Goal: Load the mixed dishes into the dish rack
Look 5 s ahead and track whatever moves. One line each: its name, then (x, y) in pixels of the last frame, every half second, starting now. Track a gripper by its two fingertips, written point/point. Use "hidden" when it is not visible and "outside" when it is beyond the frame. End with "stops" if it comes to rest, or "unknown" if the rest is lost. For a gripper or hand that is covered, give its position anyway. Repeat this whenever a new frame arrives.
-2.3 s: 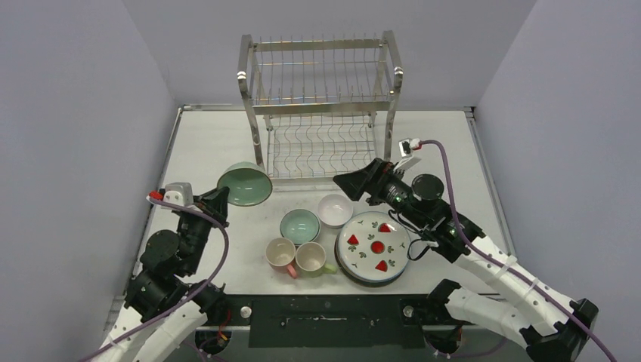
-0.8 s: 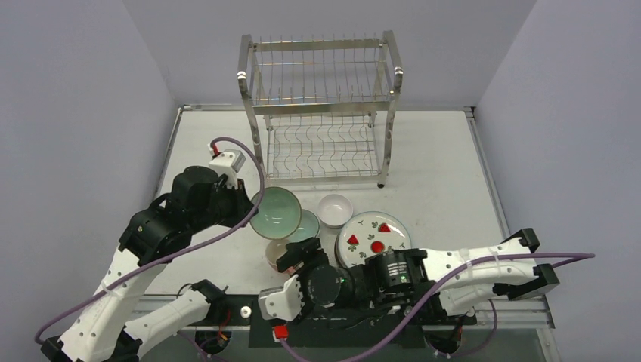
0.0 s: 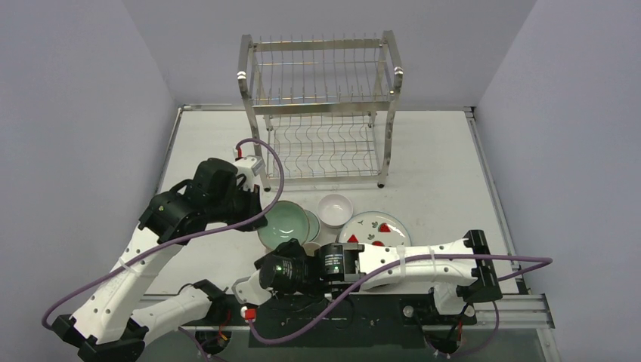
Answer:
large green floral bowl: (283, 225) (283, 224) (283, 226) (301, 208) (300, 175) (294, 157) (289, 145) (279, 131) (276, 124) stops
robot's left gripper: (264, 221)/(266, 222) (263, 222)/(265, 222) (258, 217)/(270, 221) (220, 190)/(254, 196) (195, 182)/(232, 182) (189, 186)/(226, 184) stops
robot's right gripper: (286, 257)/(280, 246) (288, 247)/(286, 244) (287, 248)/(285, 245) (300, 234)/(300, 230) (294, 194)/(296, 191) (286, 164)/(289, 164) (284, 139)/(286, 139) (277, 123)/(279, 124) (275, 118)/(277, 119) stops

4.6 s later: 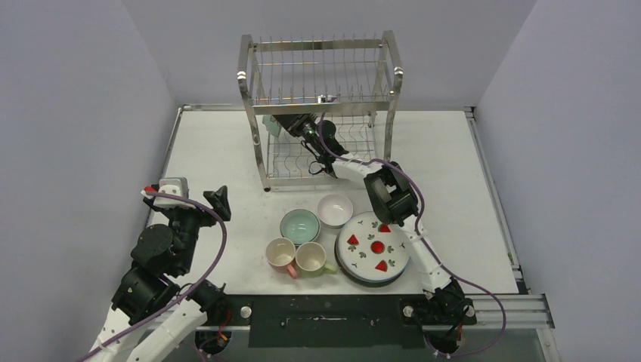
robot's right gripper: (274, 113)/(275, 114) (276, 114)/(278, 115) (277, 118)/(278, 119) (279, 120)/(285, 124) (279, 114)/(287, 121) (275, 118)/(283, 123) (270, 122)/(280, 126) (269, 123)/(281, 127) (276, 122)/(287, 125) (275, 119)/(277, 120) (280, 132)/(284, 133)

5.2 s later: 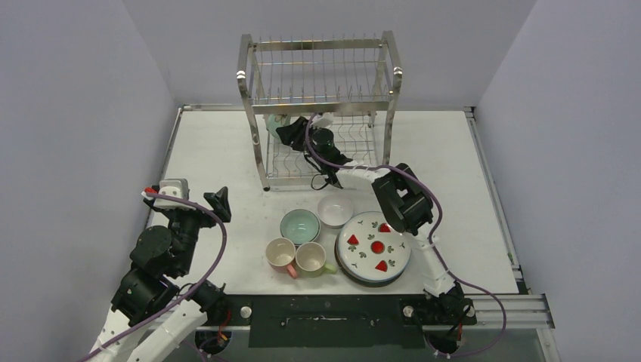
robot's right gripper: (277, 129)/(287, 132) (275, 118)/(284, 120) (278, 122)/(288, 125) (279, 121)/(289, 124) (277, 118)/(289, 122) (285, 126)/(299, 129) (278, 112)/(291, 116) (278, 117)/(286, 120) (278, 118)/(279, 119) stops

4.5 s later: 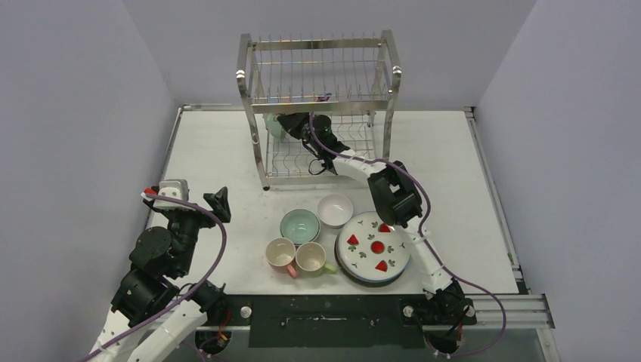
robot's left gripper: (187, 186)/(225, 186) (187, 186)/(225, 186) (187, 186)/(225, 186) (187, 186)/(225, 186) (188, 186)/(226, 186) (193, 185)/(231, 185) (194, 185)/(232, 185) (198, 185)/(235, 186) stops
robot's right gripper: (280, 118)/(282, 119) (283, 119)/(284, 120) (281, 122)/(288, 125) (285, 126)/(296, 132) (291, 139)/(303, 145) (294, 161)/(307, 164) (308, 186)/(325, 181) (328, 202)/(345, 196) (333, 212)/(344, 202) (330, 227)/(338, 215) (326, 231)/(332, 221)

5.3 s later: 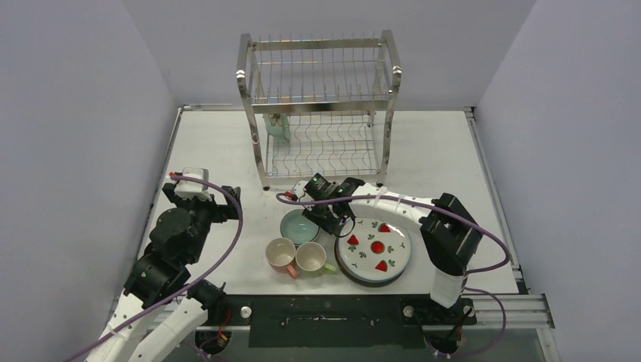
small white bowl: (335, 209) (335, 209) (334, 204) hidden (288, 160) (273, 143) (275, 153) stops
robot's right gripper: (326, 230)/(330, 224) (326, 224)/(327, 223) (325, 205)/(327, 203) (304, 183)/(306, 182) (285, 156)/(286, 156) (274, 135)/(275, 136) (275, 144)/(275, 145) (276, 143)/(277, 144) (280, 148)/(282, 151) (282, 146)/(287, 152) (291, 152)/(298, 158)

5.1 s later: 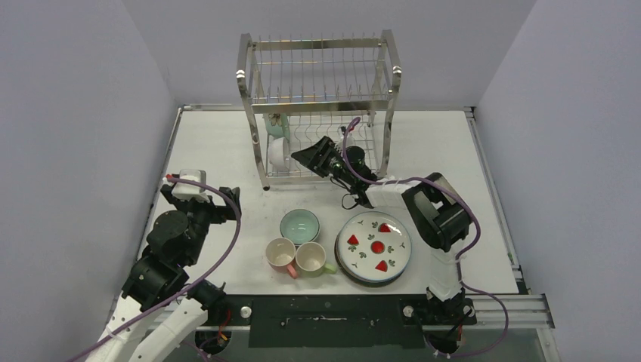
small teal bowl: (299, 226) (299, 226) (299, 226) (299, 227) (297, 228) (303, 226) (316, 219) (315, 214) (311, 213) (310, 215) (306, 214)
robot's left gripper: (201, 185)/(237, 187) (202, 185)/(238, 187) (207, 184)/(243, 186) (209, 184)/(244, 185) (212, 184)/(246, 186) (216, 184)/(250, 187) (238, 185)/(267, 190) (263, 189)/(289, 193) (271, 195)/(296, 197) (280, 202)/(297, 203) (288, 209)/(295, 209)
robot's right gripper: (293, 156)/(300, 161) (298, 179)/(311, 180) (314, 207)/(329, 203) (309, 218)/(324, 211) (307, 226)/(318, 219) (314, 219)/(317, 217) (338, 210)/(341, 209) (330, 210)/(334, 209) (327, 209)/(331, 209) (324, 211)/(328, 211) (321, 209)/(326, 208)

